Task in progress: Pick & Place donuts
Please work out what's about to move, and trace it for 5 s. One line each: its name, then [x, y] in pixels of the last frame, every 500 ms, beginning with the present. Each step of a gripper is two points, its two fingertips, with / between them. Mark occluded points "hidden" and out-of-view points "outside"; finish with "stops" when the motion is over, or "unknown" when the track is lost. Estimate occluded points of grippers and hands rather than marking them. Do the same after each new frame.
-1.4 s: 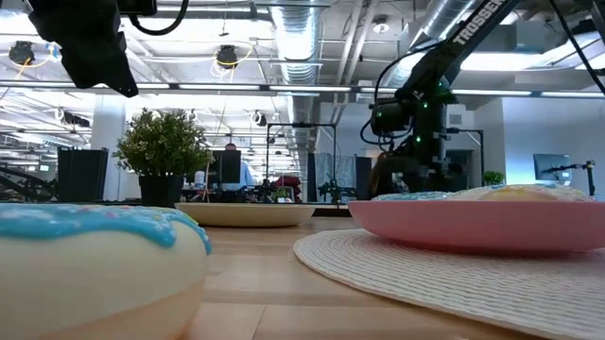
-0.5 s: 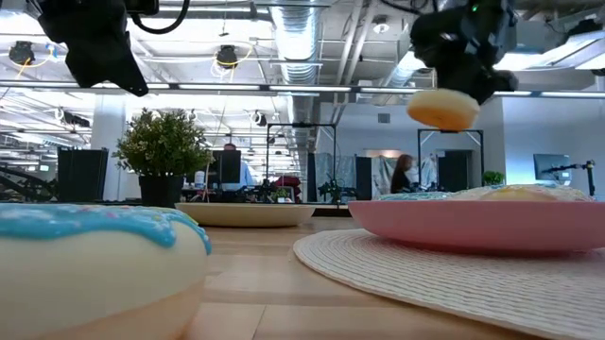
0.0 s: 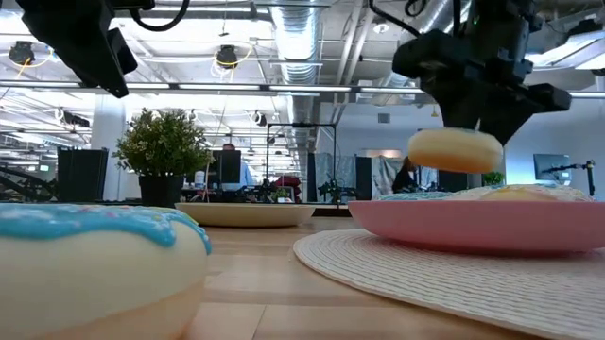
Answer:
blue-iced sprinkled donut: [455, 151] [454, 161] [453, 170] [453, 178] stops
robot's left gripper: [124, 94]/[124, 94] [121, 93]/[121, 93] [126, 93]/[126, 93] [181, 73]/[181, 70] [258, 51]/[272, 26] [288, 112]/[314, 95] [281, 180]/[309, 176] [284, 205]/[313, 201] [281, 215]/[308, 207] [280, 215]/[307, 208] [282, 214]/[302, 209]
robot's right gripper: [457, 161]/[478, 167] [455, 173]/[483, 179] [453, 147]/[489, 156] [468, 76]/[484, 98] [550, 75]/[546, 103] [549, 113]/[551, 139] [524, 119]/[536, 142] [518, 121]/[532, 144] stops

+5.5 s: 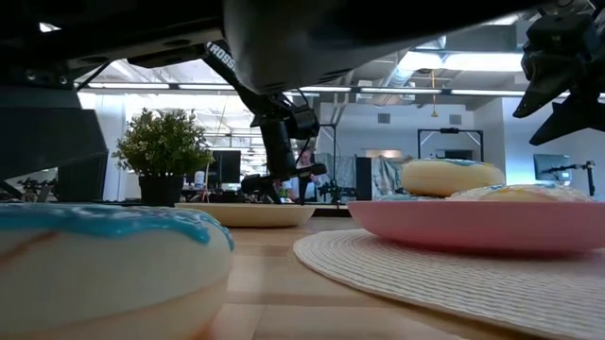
small white donut: hidden hidden hidden [295, 204] [280, 186] [276, 177] [268, 195] [274, 206] [274, 207] hidden hidden
robot's left gripper: [284, 213]/[300, 210] [287, 214]/[301, 210] [286, 214]/[301, 210] [286, 205]/[302, 202] [269, 184]/[287, 184] [262, 174]/[282, 176] [252, 191]/[275, 194] [264, 208]/[288, 209] [264, 208]/[290, 209] [266, 193]/[304, 194] [353, 104]/[371, 96]
robot's right gripper: [518, 121]/[532, 144] [518, 121]/[533, 144] [519, 122]/[532, 144] [522, 122]/[534, 144] [524, 122]/[534, 144] [532, 122]/[539, 145] [539, 122]/[543, 145] stops

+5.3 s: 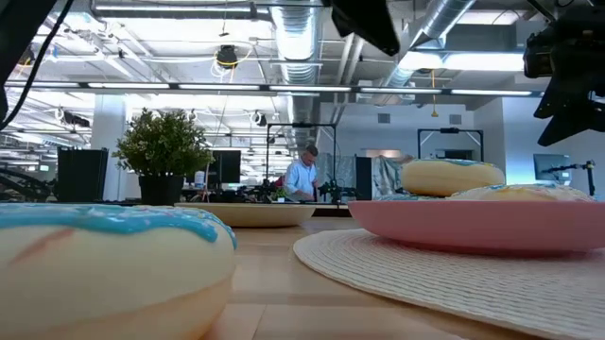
blue-iced sprinkled donut: [110, 273] [110, 273] [110, 273] [110, 273] [110, 273] [110, 273] [107, 273] [104, 274] [102, 273] [115, 168] [400, 30]
robot's left gripper: [393, 57]/[394, 56] [312, 60]/[312, 60] outside outside outside [204, 116]/[197, 68] [116, 223]/[87, 229] [101, 247]/[62, 268] [77, 286]/[28, 325] [59, 283]/[42, 300] [401, 53]/[450, 8]
robot's right gripper: [540, 122]/[542, 145] [486, 66]/[494, 102] outside/[404, 41] outside outside outside outside outside outside outside outside

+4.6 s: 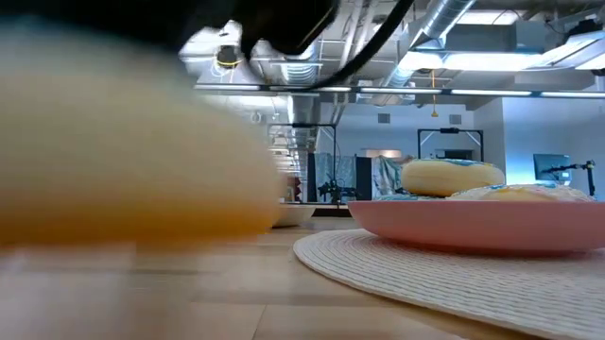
blue-iced sprinkled donut: [118, 142] [470, 2] [478, 93] [507, 124] [508, 150] [514, 148] [503, 158] stops
robot's left gripper: [100, 242]/[95, 243] [458, 41]/outside [438, 127]/[470, 110] [448, 163]/[499, 139] [447, 163]/[506, 136] [446, 133]/[503, 102] [416, 85]/[462, 55] [432, 49]/[434, 44] [323, 50]/[323, 50] [225, 74]/[225, 74] [166, 62]/[166, 62]
robot's right gripper: outside outside outside outside outside outside outside outside [506, 52]/[506, 53] [414, 73]/[414, 73] [396, 83]/[396, 83]

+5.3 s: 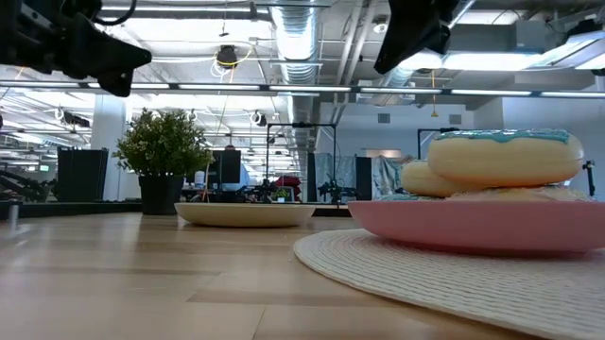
robot's left gripper: [150, 55]/[150, 55] [145, 72]/[145, 72] [151, 80]/[151, 80] stops
robot's right gripper: [382, 73]/[382, 73] [365, 65]/[365, 65] [370, 66]/[370, 66] [420, 85]/[420, 85] [467, 81]/[467, 81] [486, 89]/[486, 89] [498, 99]/[498, 99] stops

